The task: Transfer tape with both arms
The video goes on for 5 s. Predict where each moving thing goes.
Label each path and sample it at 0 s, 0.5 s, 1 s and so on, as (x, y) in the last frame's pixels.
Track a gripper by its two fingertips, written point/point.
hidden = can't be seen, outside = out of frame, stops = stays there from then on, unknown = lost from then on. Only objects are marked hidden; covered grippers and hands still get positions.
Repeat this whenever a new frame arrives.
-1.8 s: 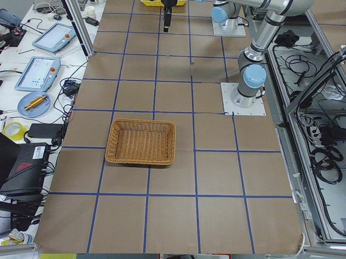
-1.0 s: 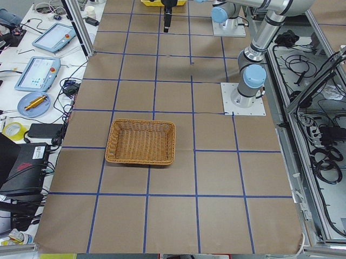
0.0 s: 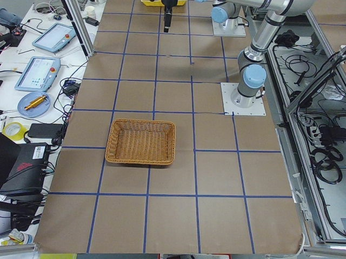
yellow tape roll: hidden hidden hidden (146, 17) (144, 32) (143, 46) (148, 52) stops
left gripper: outside outside outside (147, 15)/(148, 13) (147, 29)/(148, 27) (147, 43)/(149, 41) (152, 49)/(154, 47) (150, 37)/(155, 33) (148, 25)/(156, 18) outside outside
right gripper: (166, 32)/(167, 24) (166, 32)/(167, 24) (166, 32)/(167, 24) (166, 32)/(167, 24) (166, 32)/(167, 24) (166, 32)/(167, 24) (166, 32)/(167, 24) (165, 32)/(166, 25) (165, 33)/(165, 25) (161, 36)/(162, 28) (158, 40)/(158, 32)

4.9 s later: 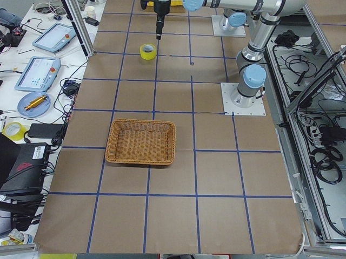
yellow tape roll: (148, 52) (148, 52) (148, 52) (148, 52) (148, 52) (141, 58) (133, 65) (130, 79) (133, 105) (137, 131) (137, 134)
right gripper: (158, 39)/(159, 31) (153, 45)/(154, 36) (148, 50)/(148, 42) (147, 54)/(147, 47) (148, 56)/(148, 53) (140, 63)/(140, 61) (131, 71)/(131, 68) (126, 87)/(127, 84) (127, 115)/(129, 112) (128, 142)/(130, 139) (126, 120)/(132, 112)

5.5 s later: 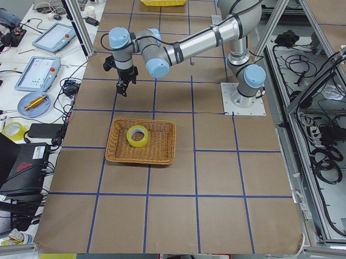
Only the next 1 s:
right gripper: (124, 96)/(135, 84) (138, 72)/(144, 62) (151, 48)/(154, 39)

